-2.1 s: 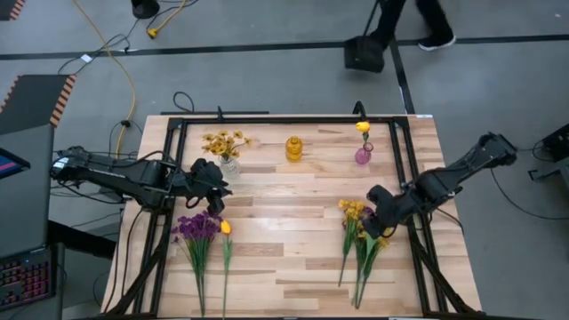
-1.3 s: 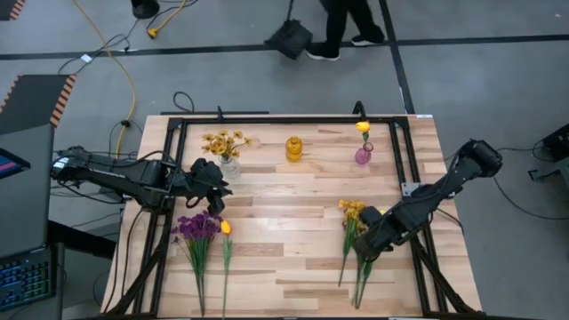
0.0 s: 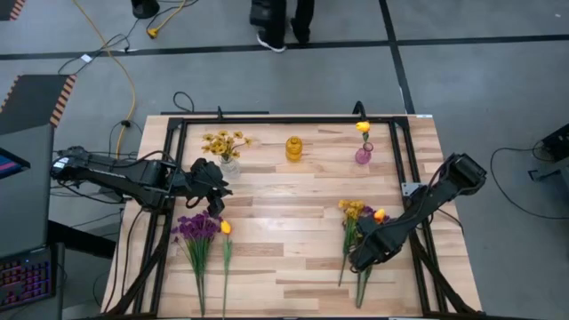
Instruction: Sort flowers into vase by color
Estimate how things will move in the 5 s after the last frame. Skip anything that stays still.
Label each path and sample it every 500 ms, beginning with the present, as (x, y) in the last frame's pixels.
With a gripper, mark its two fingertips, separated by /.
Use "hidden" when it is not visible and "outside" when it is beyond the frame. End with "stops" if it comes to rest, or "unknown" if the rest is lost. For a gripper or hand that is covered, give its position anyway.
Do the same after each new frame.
yellow-orange tulip: (372, 246) (371, 244) (370, 241) (369, 238) (362, 210) (358, 182) (363, 164) (370, 149) (381, 135) (386, 129) (390, 121)
robot's right gripper: (370, 248)/(375, 246) (373, 249)/(373, 249) (373, 249)/(373, 249) (372, 240)/(372, 240) (366, 224)/(367, 224) (363, 198)/(363, 198) (365, 181)/(366, 181) (371, 165)/(371, 164) (379, 149)/(380, 149) (384, 142)/(384, 142) (387, 133)/(387, 133)

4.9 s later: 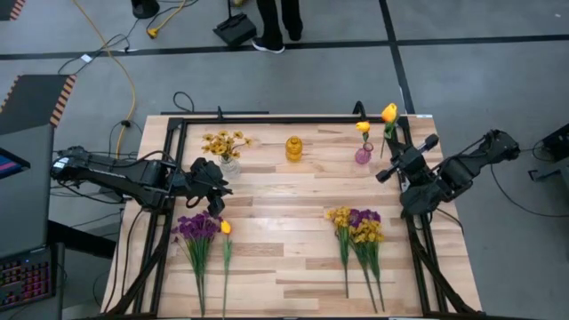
yellow-orange tulip: (389, 123) (397, 114) (401, 112) (403, 114) (404, 113) (409, 109) (414, 105) (413, 104) (407, 105) (403, 106) (402, 106)
robot's right gripper: (386, 135)/(387, 135) (393, 125)/(393, 125) (393, 127)/(394, 127) (393, 128)/(393, 128) (394, 127)/(394, 127) (398, 122)/(398, 122) (400, 119)/(401, 119) (401, 117)/(402, 117) (392, 119)/(392, 119) stops

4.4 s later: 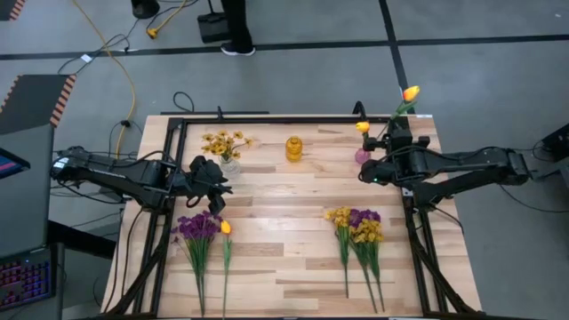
yellow-orange tulip: (403, 106) (402, 106) (401, 106) (401, 107) (399, 112) (395, 119) stops
robot's left gripper: (228, 181)/(231, 187) (228, 181)/(231, 187) (228, 181)/(231, 187) (228, 181)/(231, 187) (228, 181)/(231, 187) (228, 181)/(231, 187) (228, 181)/(231, 187) (228, 181)/(231, 187) (228, 181)/(231, 187) (227, 199)/(229, 205) (214, 232)/(217, 235)
robot's right gripper: (390, 119)/(391, 119) (389, 119)/(391, 119) (388, 121)/(390, 121) (387, 121)/(390, 121) (384, 122)/(391, 122) (380, 127)/(387, 126) (374, 136)/(380, 135) (368, 150)/(373, 148) (362, 176)/(367, 174) (361, 192)/(365, 189) (361, 193)/(365, 190)

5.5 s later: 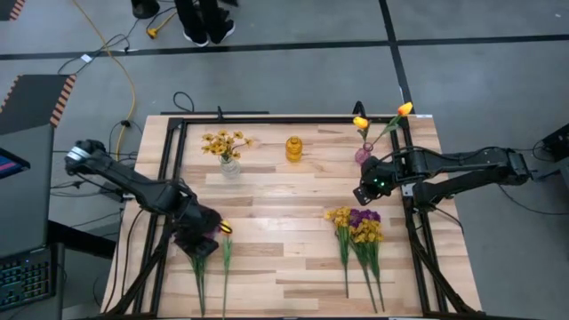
purple flower bunch: (204, 242) (204, 242) (204, 242) (204, 242) (215, 245) (229, 247) (247, 248) (262, 246) (283, 227) (299, 204) (306, 200)
purple flower bunch: (193, 244) (193, 244) (193, 244) (193, 244) (201, 243) (212, 243) (221, 244) stops
yellow-orange tulip: (226, 252) (226, 252) (226, 252) (226, 252) (235, 258) (242, 260) (245, 260) (244, 259) (259, 250) (272, 242) (276, 236)
robot's left gripper: (193, 258)/(199, 262) (195, 257)/(205, 264) (195, 255)/(207, 261) (199, 251)/(209, 257) (202, 256)/(205, 258) (215, 261)/(215, 261) (230, 260)/(230, 260) (248, 256)/(248, 256) (271, 243)/(271, 243) (288, 220)/(288, 220) (298, 214)/(298, 215)

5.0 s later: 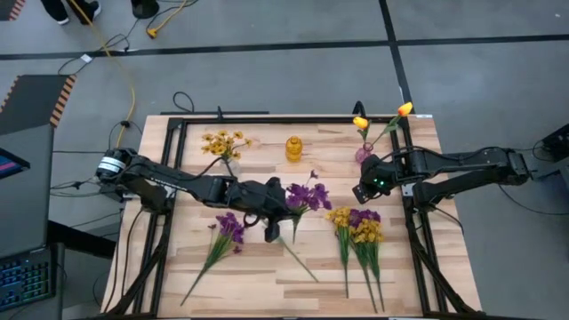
purple flower bunch: (306, 200) (313, 164) (307, 116) (293, 85) (294, 88) (295, 91) (296, 94) (298, 97) (302, 104) (307, 112) (310, 118)
robot's left gripper: (298, 214)/(298, 215) (310, 175)/(310, 175) (304, 131)/(304, 131) (290, 104)/(290, 104) (293, 110)/(293, 110) (291, 112)/(291, 112) (290, 109)/(290, 110) (291, 112)/(291, 113) (293, 117)/(294, 118) (298, 124)/(298, 125) (298, 125)/(299, 127)

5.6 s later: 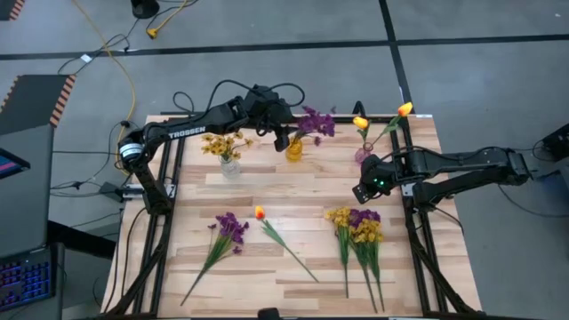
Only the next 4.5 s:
robot's left gripper: (296, 120)/(298, 128) (290, 116)/(291, 125) (262, 138)/(264, 147) (250, 172)/(251, 182) (246, 194)/(248, 205) (244, 197)/(248, 217) (233, 226)/(240, 248) (221, 244)/(235, 261) (210, 242)/(224, 255) (209, 242)/(222, 255)

